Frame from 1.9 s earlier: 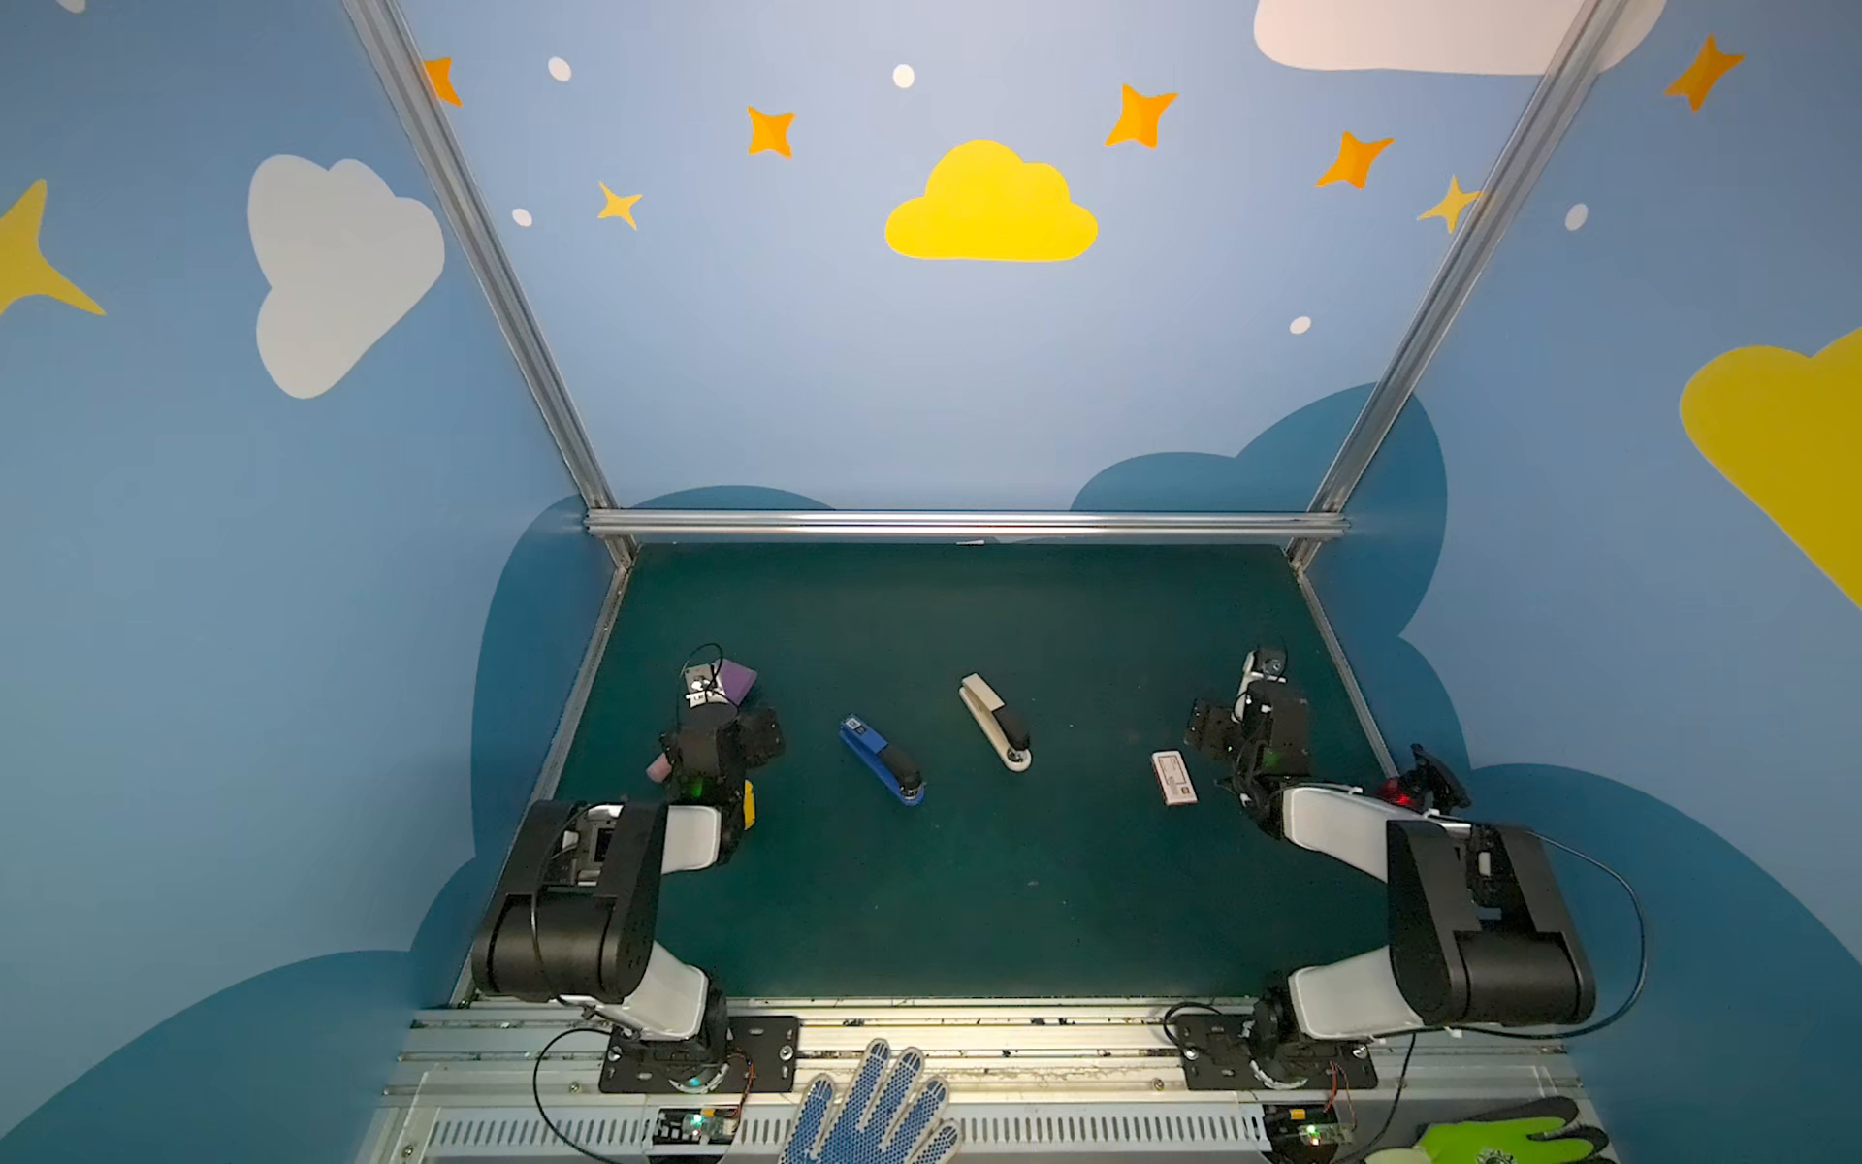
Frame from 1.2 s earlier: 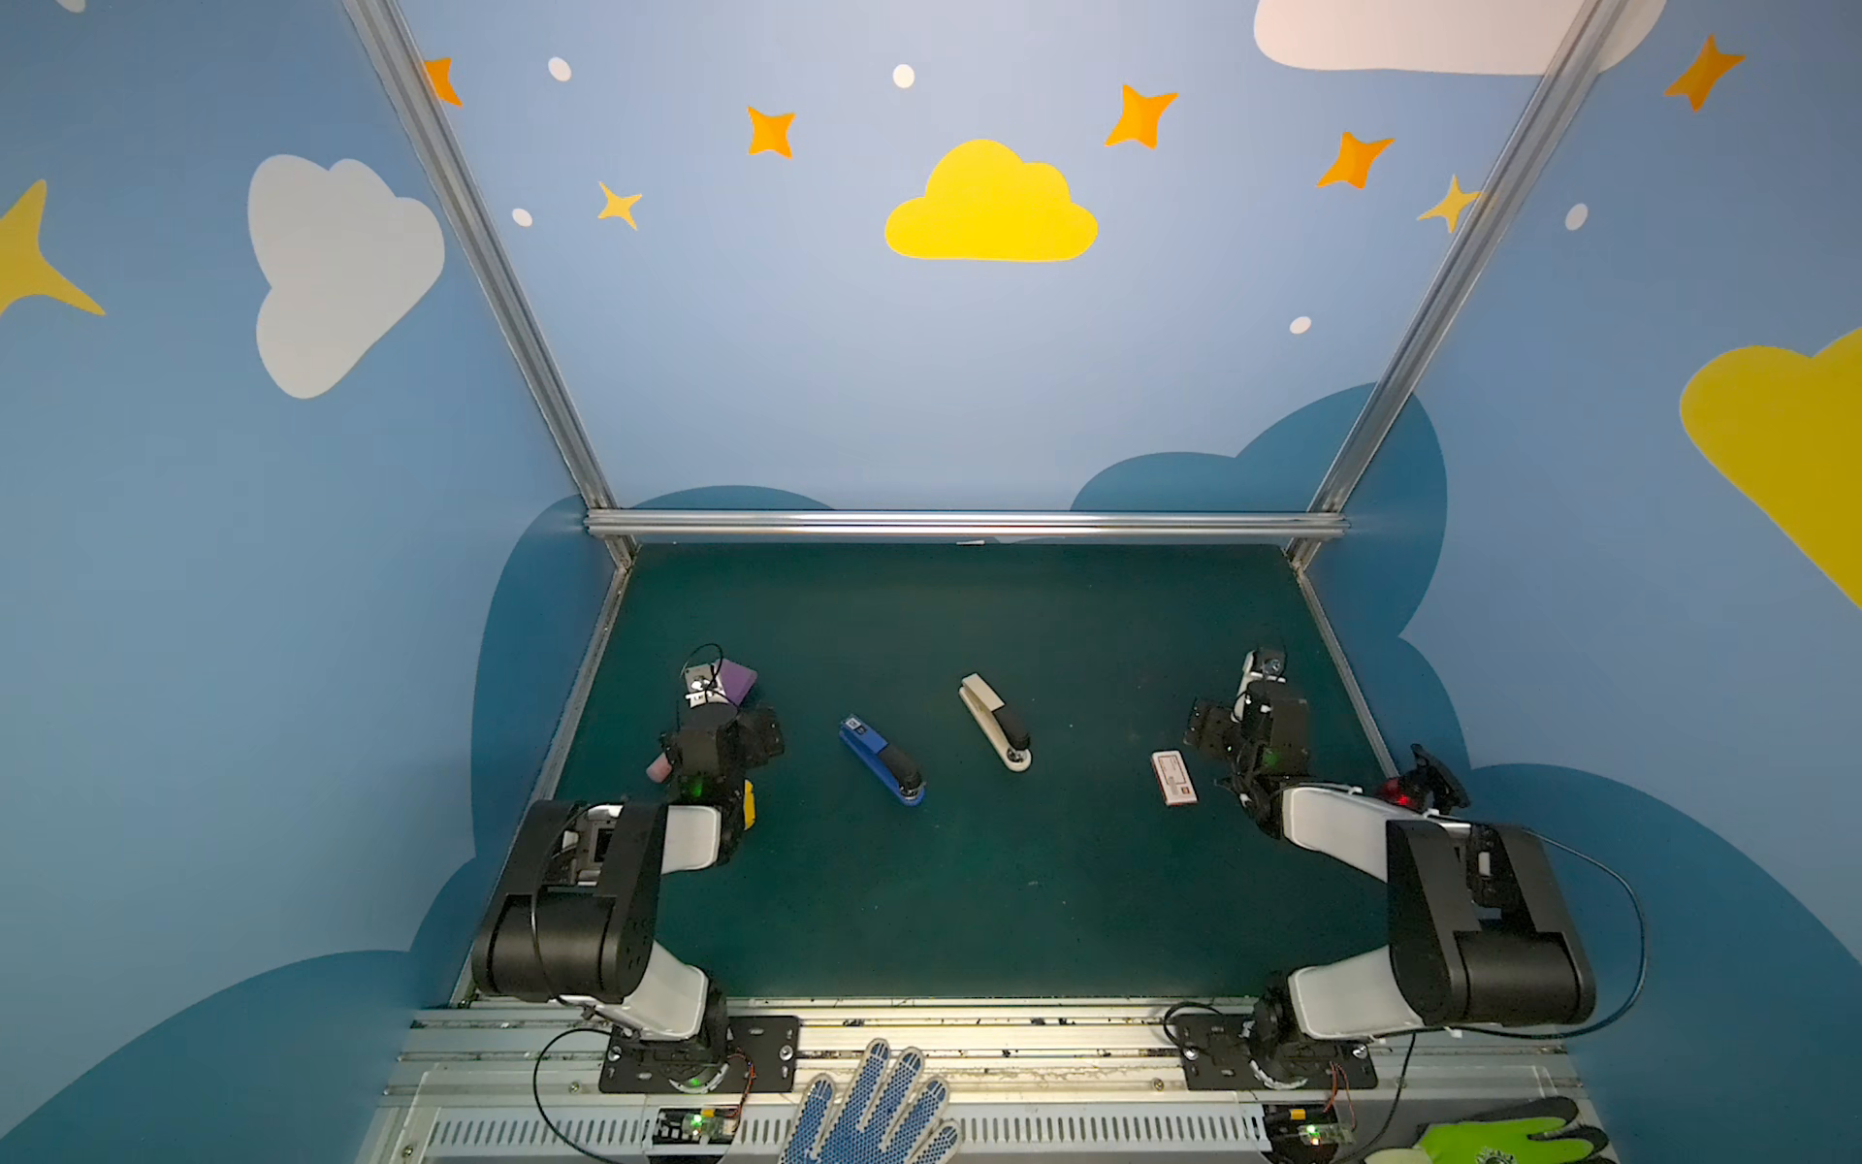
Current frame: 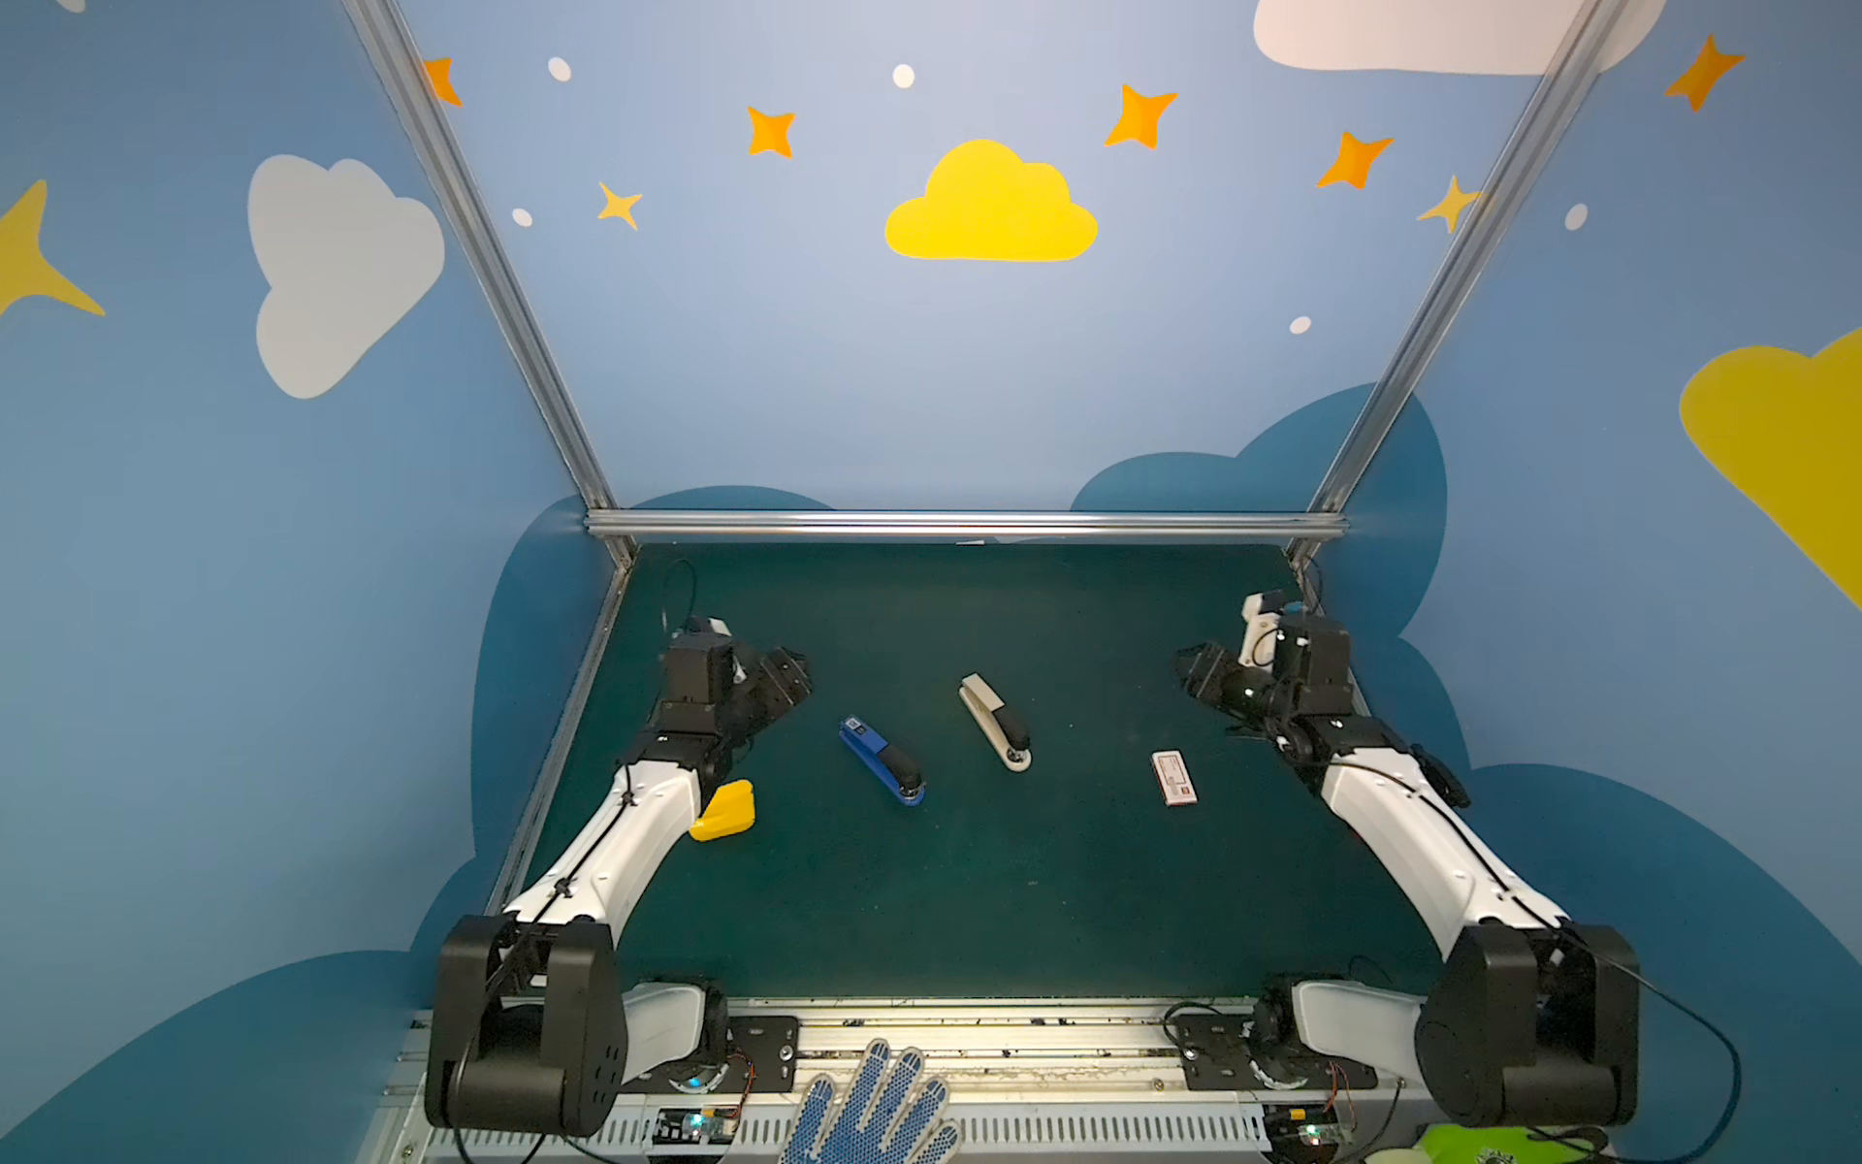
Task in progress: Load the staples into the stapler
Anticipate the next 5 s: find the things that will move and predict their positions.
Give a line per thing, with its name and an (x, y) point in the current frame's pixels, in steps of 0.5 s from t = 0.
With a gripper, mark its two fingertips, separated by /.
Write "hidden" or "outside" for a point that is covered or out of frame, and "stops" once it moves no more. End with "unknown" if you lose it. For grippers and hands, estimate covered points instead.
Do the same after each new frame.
white and black stapler: (995, 722) (995, 722) (995, 722) (1004, 724) (1047, 737) (1065, 742) (1065, 742) (1047, 780) stops
left gripper: (791, 652)/(809, 687) (905, 751)/(919, 780) (905, 754)/(920, 783) (914, 754)/(928, 781) (947, 739)/(959, 774) (969, 742)/(983, 777) (992, 768)/(998, 806) (992, 774)/(995, 809) (963, 780)/(964, 816) (940, 785)/(942, 823) (928, 788)/(930, 826)
right gripper: (1193, 646)/(1178, 681) (1059, 634)/(1044, 666) (974, 626)/(968, 659) (983, 665)/(988, 694) (1037, 689)/(1053, 718) (1074, 663)/(1082, 693) (1050, 652)/(1044, 681) (1053, 695)/(1044, 725) (1053, 736)/(1059, 766) (1051, 763)/(1068, 792) (1029, 779)/(1049, 803)

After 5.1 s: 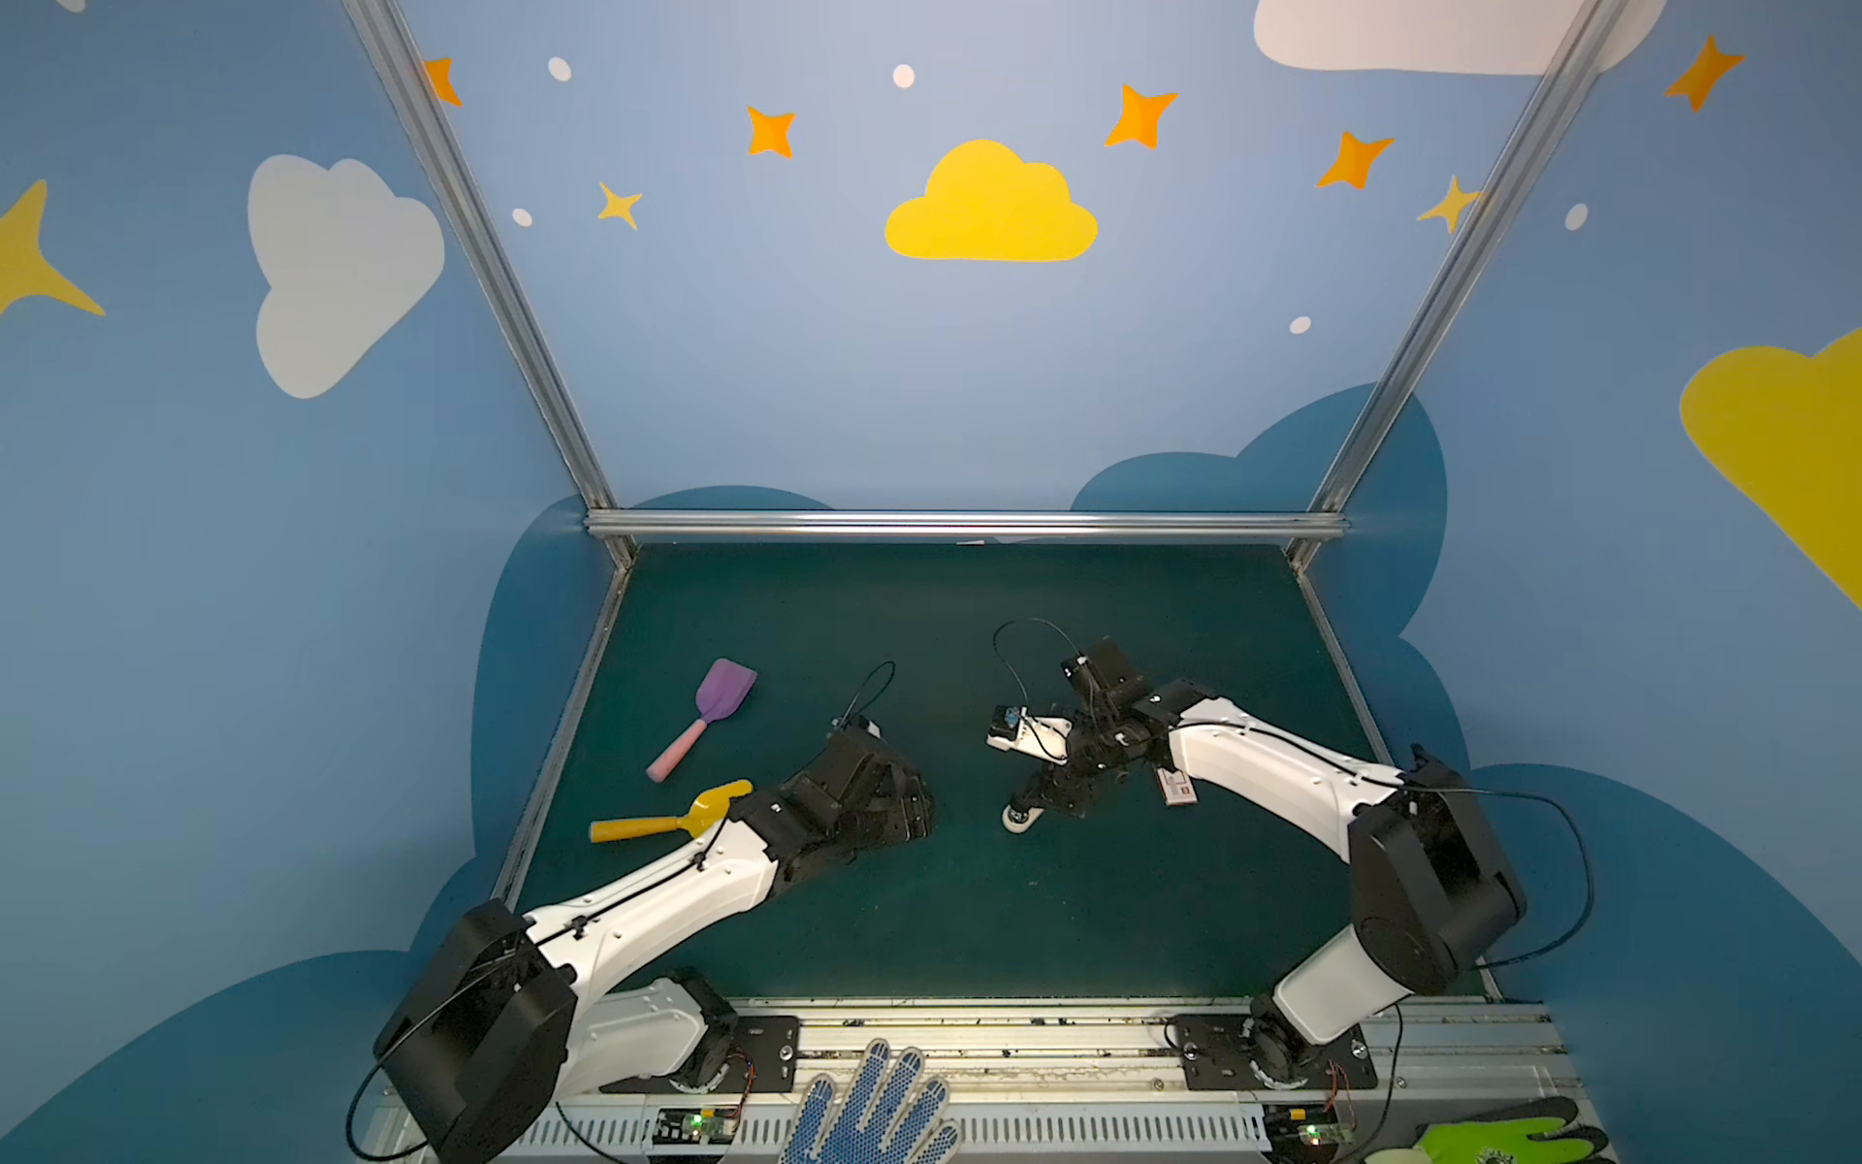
white and black stapler: (1047, 780) (1042, 777) (1042, 760) (1042, 765) (1042, 765) (1039, 771) (1039, 775) (1031, 772) (1013, 768) stops
left gripper: (925, 789)/(928, 826) (922, 783)/(919, 826) (922, 783)/(919, 826) (922, 780)/(922, 821) (922, 780)/(922, 821) (925, 780)/(925, 815) (929, 782)/(927, 815) (925, 771)/(926, 800) (927, 753)/(931, 777) (946, 752)/(946, 776) (948, 757)/(946, 775)
right gripper: (1024, 783)/(1044, 806) (1010, 783)/(1027, 806) (1001, 751)/(1012, 774) (1001, 745)/(1010, 768) (998, 742)/(1007, 765) (995, 742)/(1001, 765) stops

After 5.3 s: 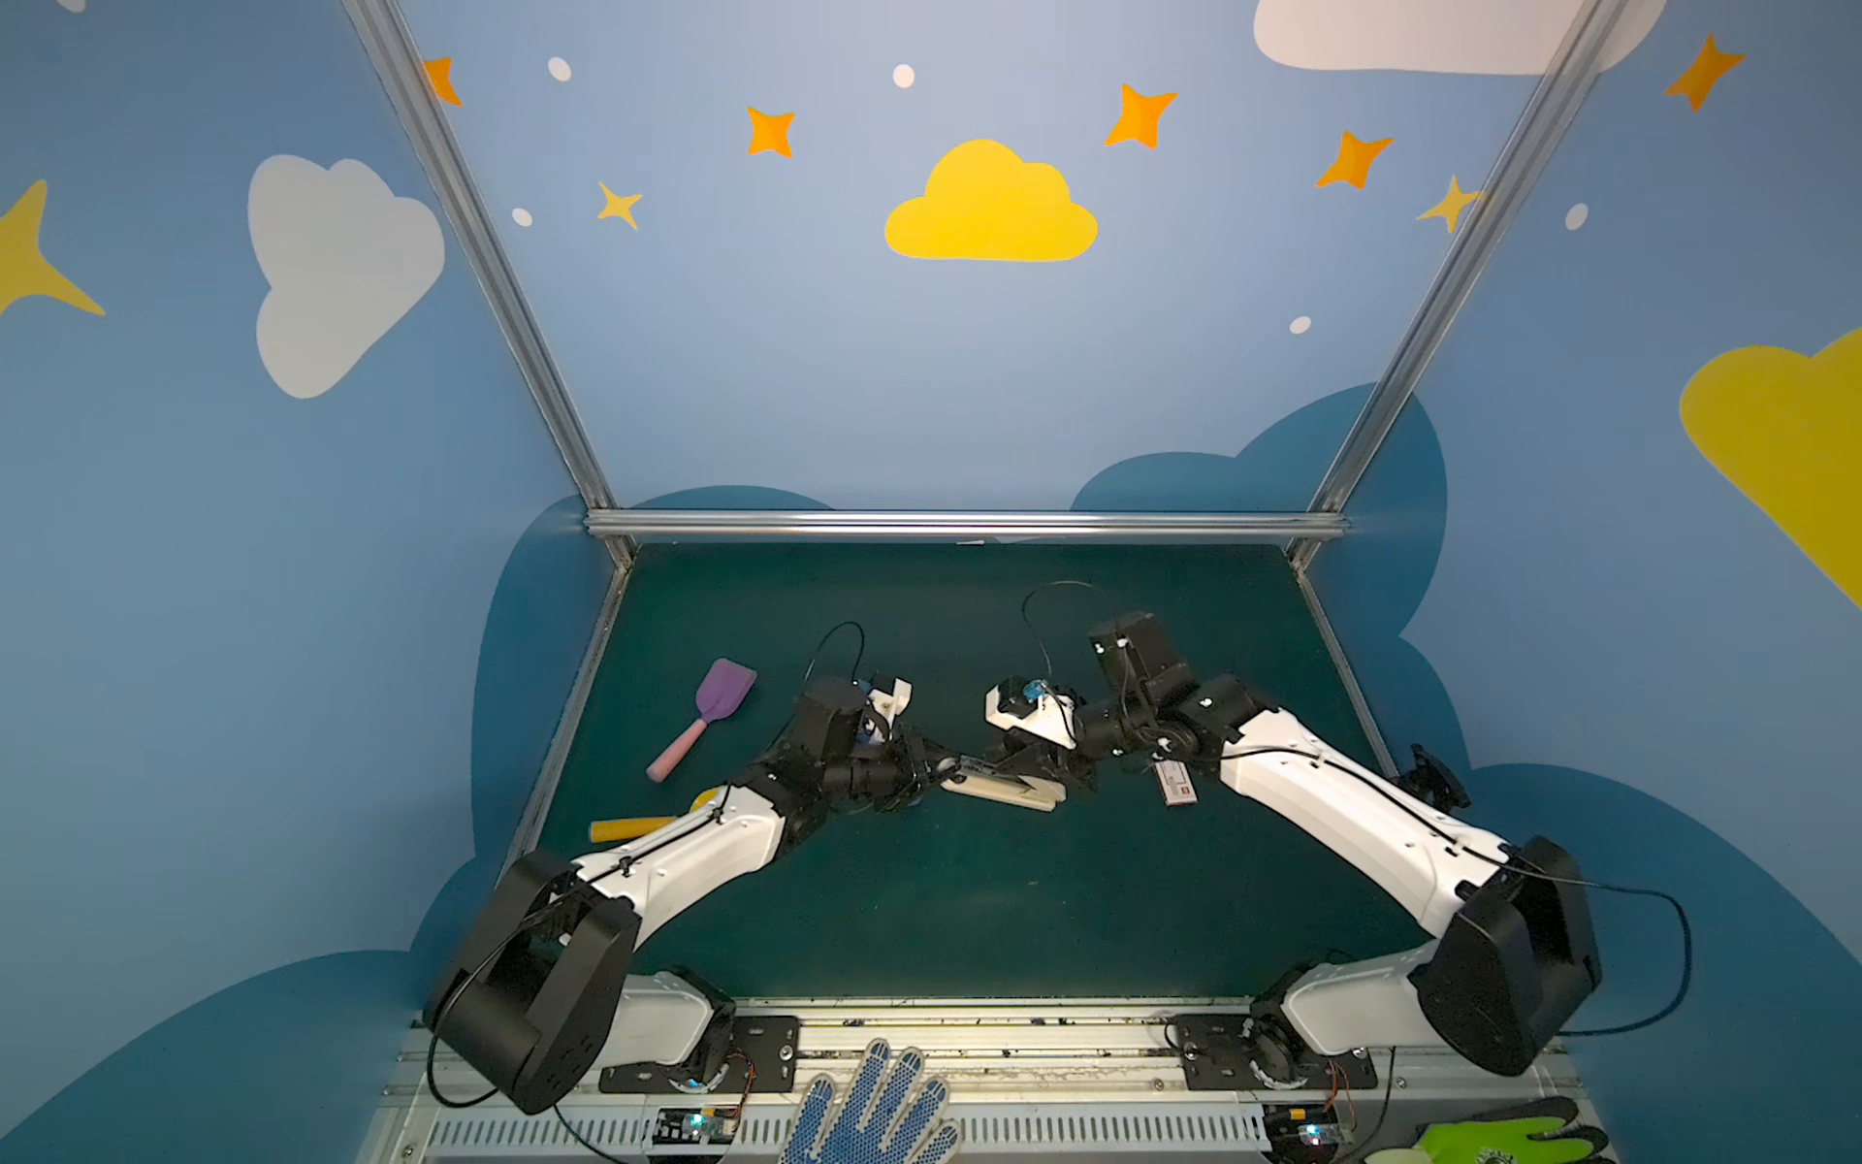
white and black stapler: (1001, 780) (992, 734) (978, 720) (960, 734) (967, 743) (993, 743) (1047, 756) (1044, 754) (1041, 755) (1030, 767) (1024, 774)
left gripper: (949, 760)/(946, 774) (904, 740)/(903, 754) (876, 740)/(878, 755) (874, 750)/(877, 764) (897, 758)/(901, 772) (932, 760)/(938, 775) (980, 768)/(986, 783) (974, 769)/(980, 783) (970, 774)/(976, 789) (948, 778)/(956, 802) (930, 776)/(939, 807)
right gripper: (989, 751)/(989, 768) (1052, 680)/(1053, 699) (1107, 642)/(1107, 660) (1123, 626)/(1121, 643) (1112, 666)/(1111, 685) (1094, 720)/(1094, 741) (1097, 743)/(1094, 764) (1096, 761)/(1094, 779) (1088, 747)/(1088, 767) (1082, 732)/(1082, 757) (1063, 704)/(1068, 728)

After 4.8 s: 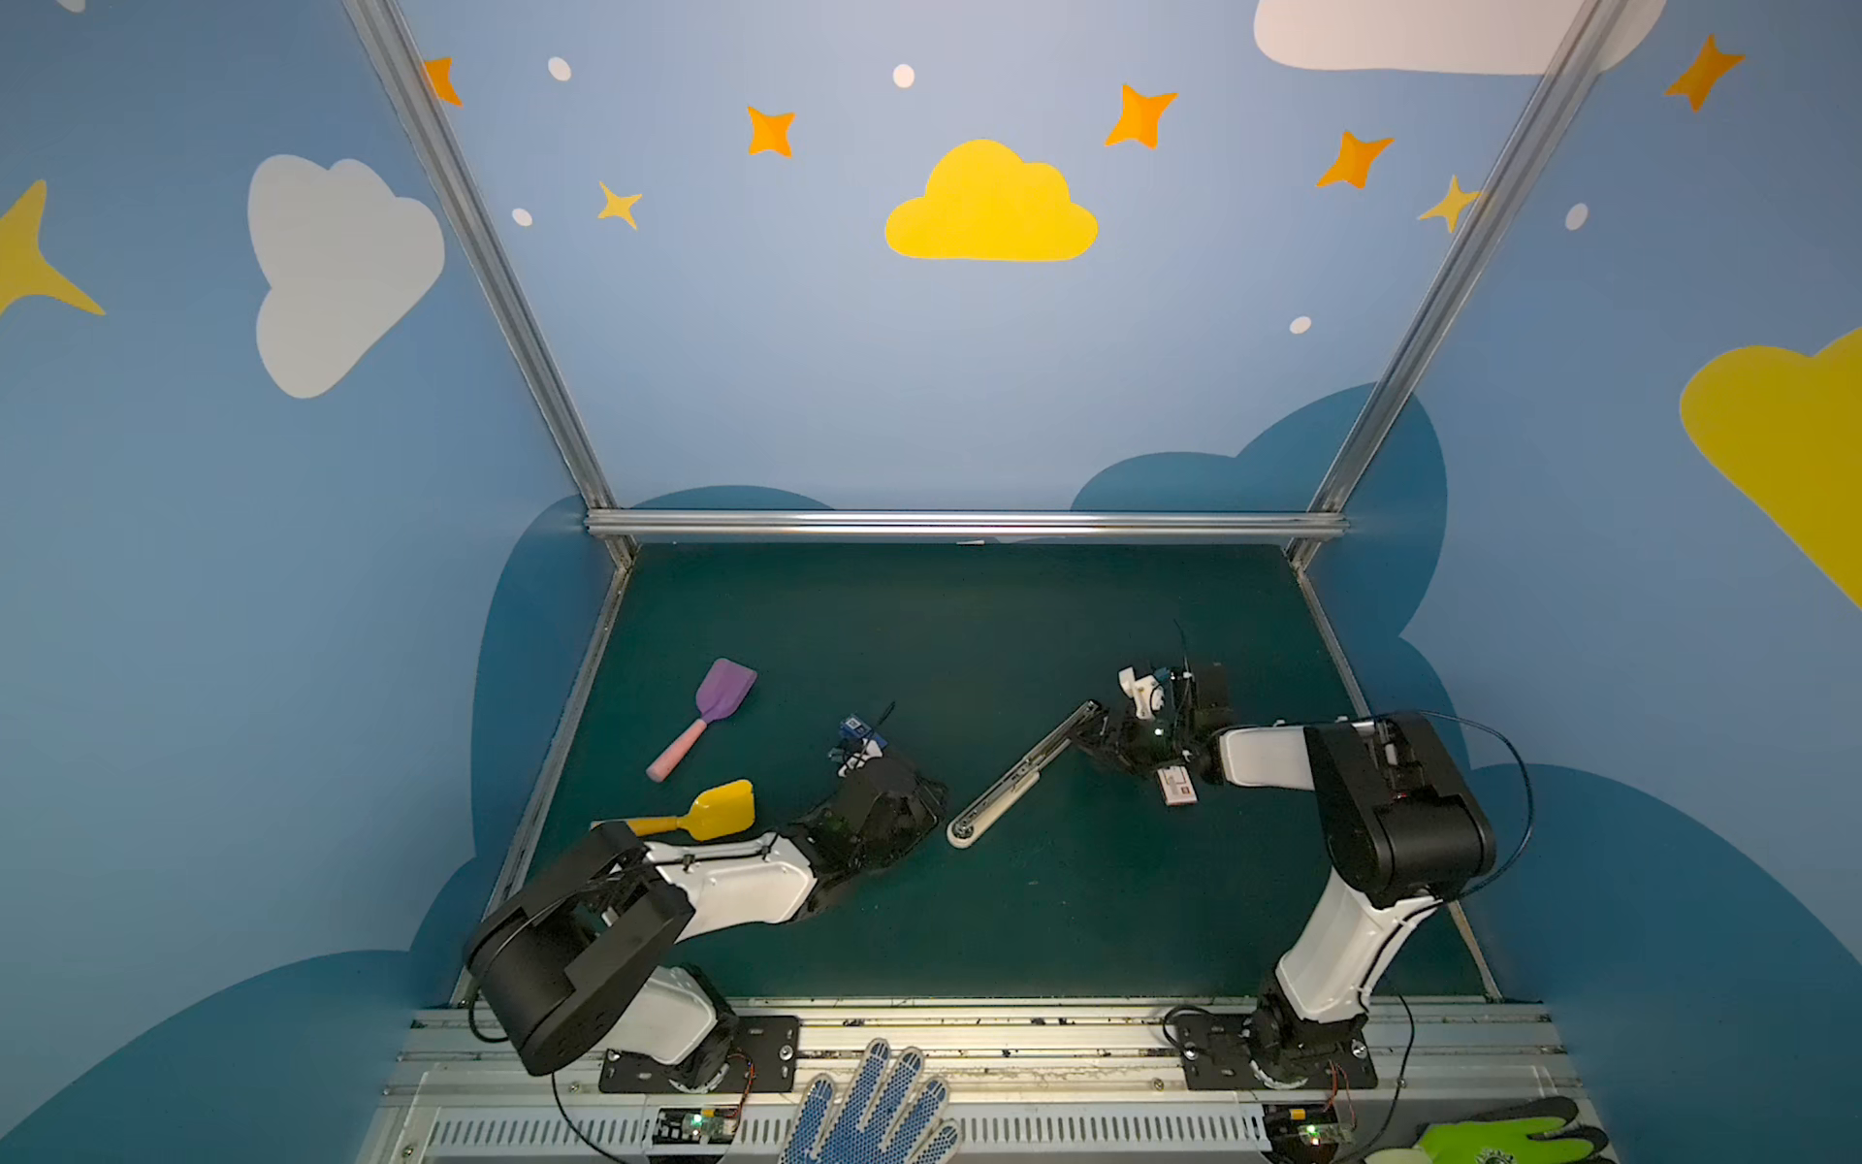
blue and black stapler: (881, 760) (881, 760) (881, 760) (881, 760) (879, 762) (864, 777) (847, 783) (879, 777) (911, 771) (928, 771) (928, 771)
left gripper: (937, 780)/(946, 809) (922, 773)/(931, 804) (871, 787)/(886, 817) (843, 780)/(858, 815) (802, 785)/(819, 816) (780, 794)/(794, 824) (786, 794)/(800, 824) (864, 758)/(864, 783) (942, 722)/(928, 742) (879, 739)/(879, 762) (841, 777)/(844, 800)
right gripper: (1079, 725)/(1079, 751) (1045, 681)/(1055, 702) (1016, 659)/(1030, 680) (1005, 664)/(1013, 685) (938, 710)/(935, 737) (873, 757)/(882, 786) (876, 759)/(876, 789) (928, 751)/(928, 778) (980, 742)/(980, 768) (972, 754)/(972, 774) (925, 774)/(949, 794)

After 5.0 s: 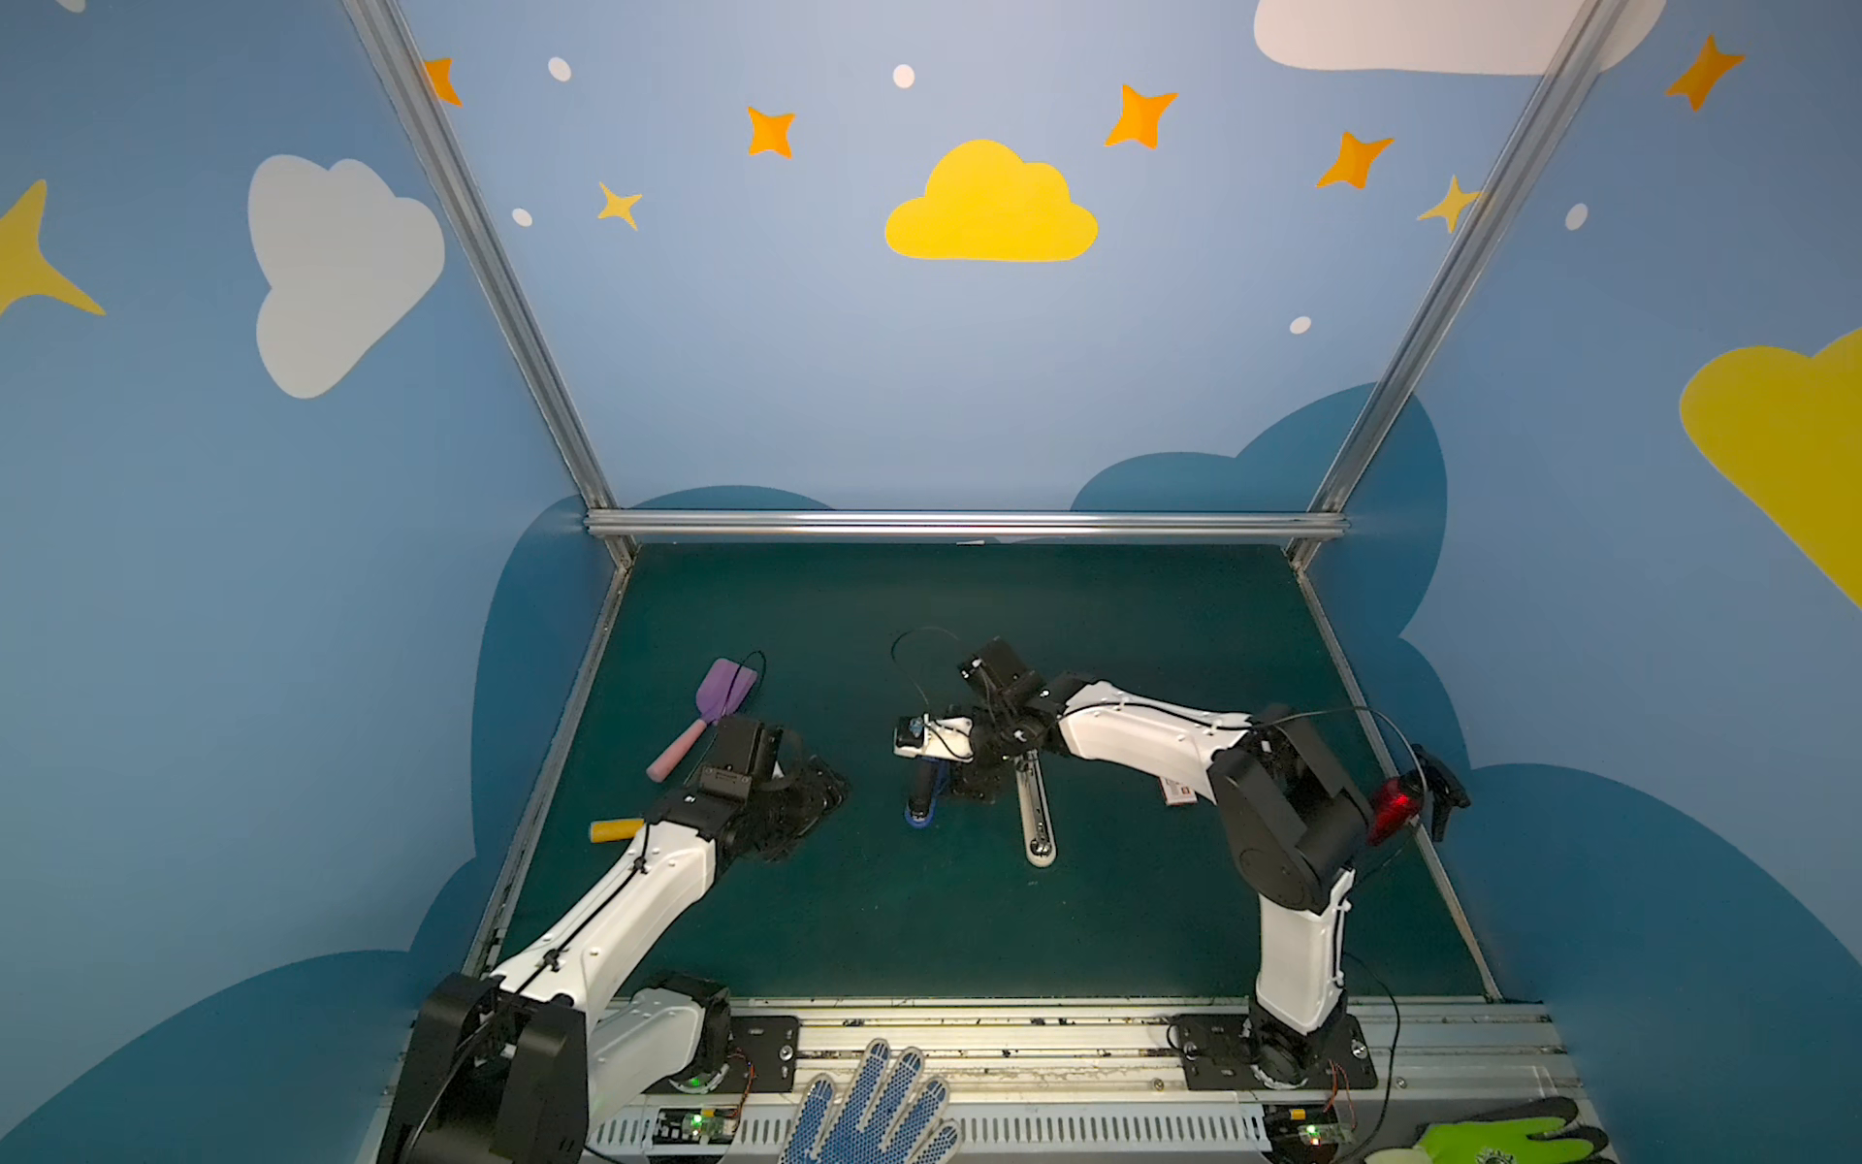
blue and black stapler: (928, 771) (911, 771) (902, 775) (909, 777) (925, 777) (918, 773) (911, 777) (909, 773) (899, 751) (885, 730) (867, 723)
left gripper: (841, 777)/(844, 800) (818, 806)/(818, 829) (810, 812)/(812, 834) (813, 803)/(816, 824) (819, 784)/(822, 804) (841, 771)/(838, 794) (860, 765)/(852, 787) (863, 765)/(861, 780) (837, 765)/(838, 779) (795, 767)/(802, 778) (773, 772)/(783, 781)
right gripper: (925, 774)/(949, 794) (884, 777)/(905, 797) (866, 775)/(884, 795) (868, 767)/(881, 788) (879, 751)/(884, 771) (879, 747)/(881, 766) (879, 750)/(882, 768) (881, 741)/(885, 759) (893, 701)/(900, 721) (954, 645)/(951, 672) (966, 648)/(964, 671)

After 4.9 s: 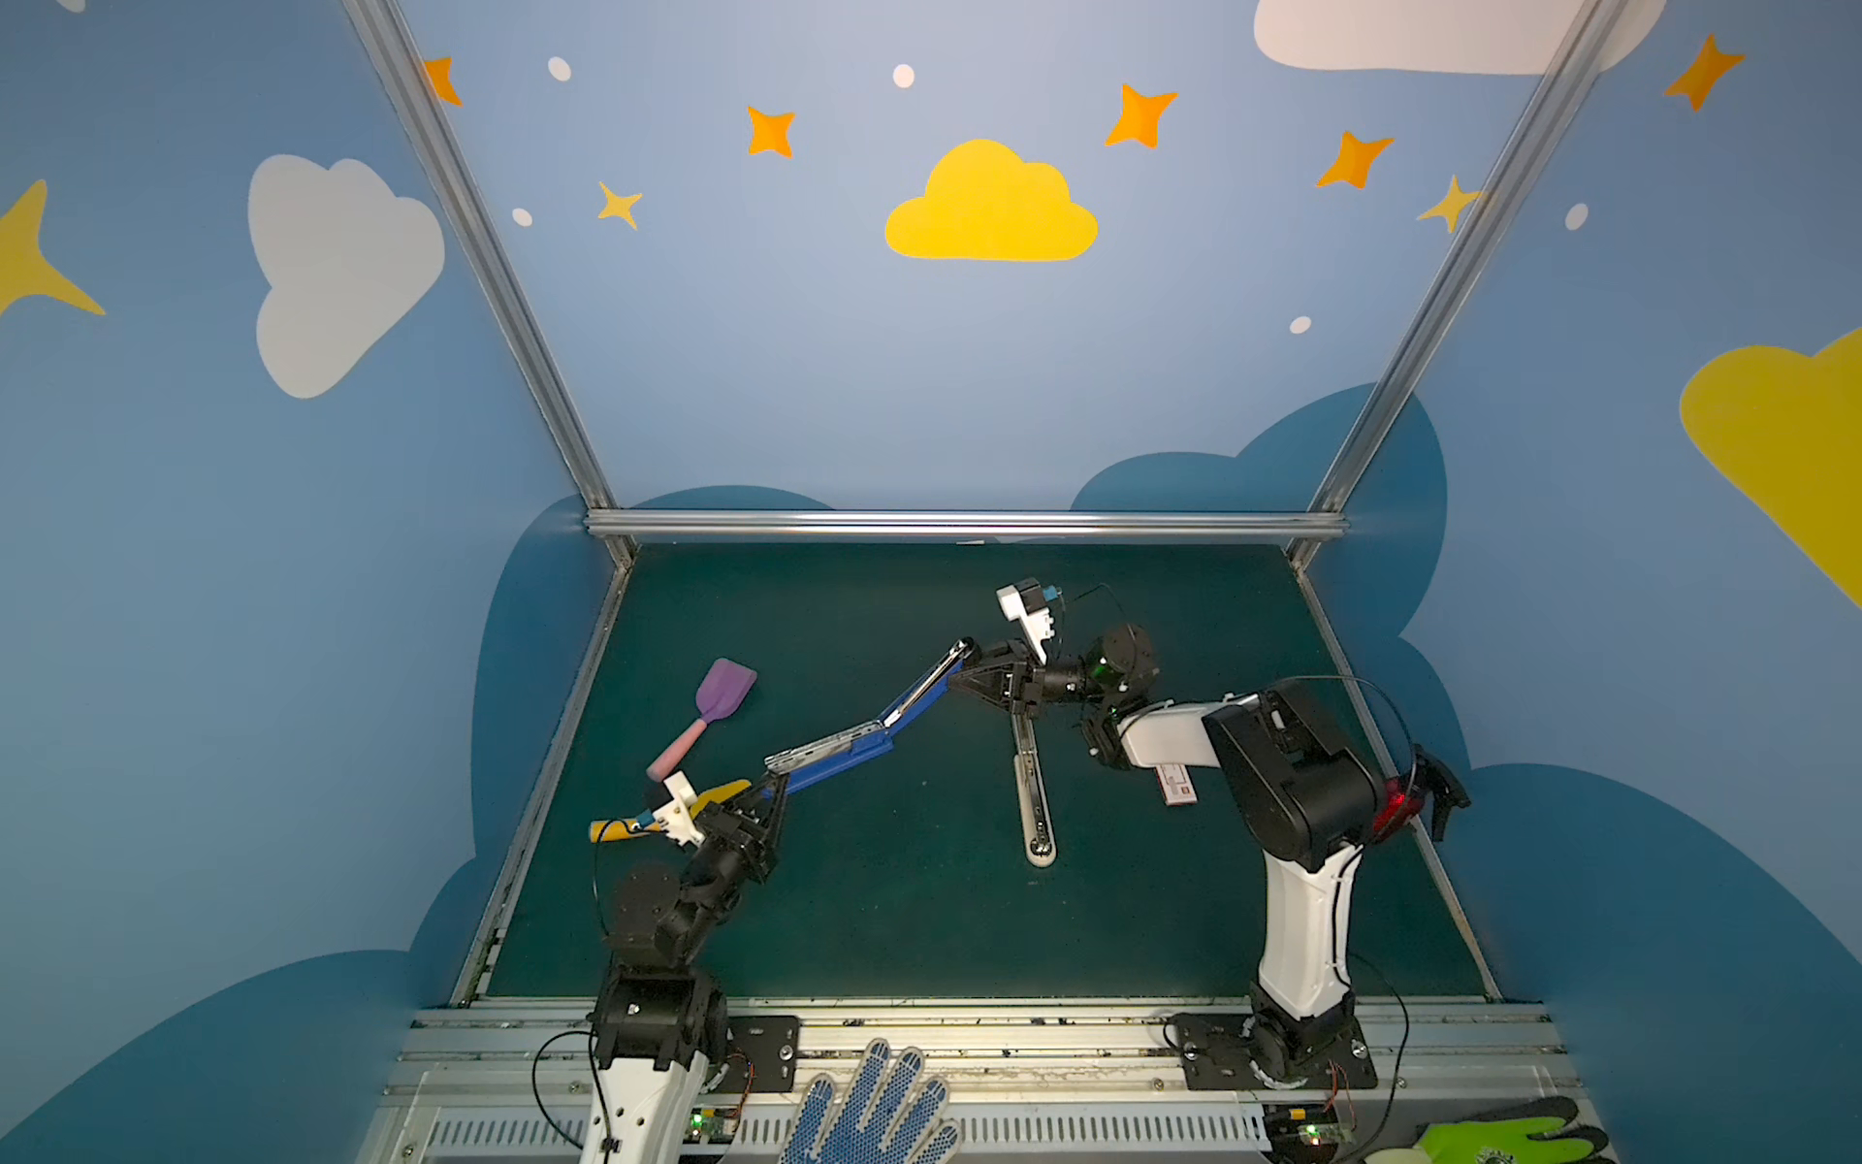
blue and black stapler: (876, 727) (843, 719) (827, 732) (860, 749) (879, 754) (888, 761) (887, 774) stops
left gripper: (777, 774)/(786, 783) (767, 772)/(778, 781) (771, 782)/(782, 791) (801, 789)/(812, 799) (816, 796)/(827, 808) (819, 801)/(830, 812) (815, 818)/(829, 829) (809, 832)/(826, 844) (803, 806)/(823, 826) (819, 795)/(838, 820) (832, 786)/(849, 815)
right gripper: (963, 655)/(960, 681) (976, 634)/(976, 651) (986, 632)/(986, 649) (996, 651)/(996, 668) (1000, 665)/(1000, 683) (997, 684)/(997, 702) (992, 695)/(992, 713) (992, 695)/(992, 713) (986, 690)/(986, 707) (993, 714)/(993, 733) (998, 733)/(998, 754)

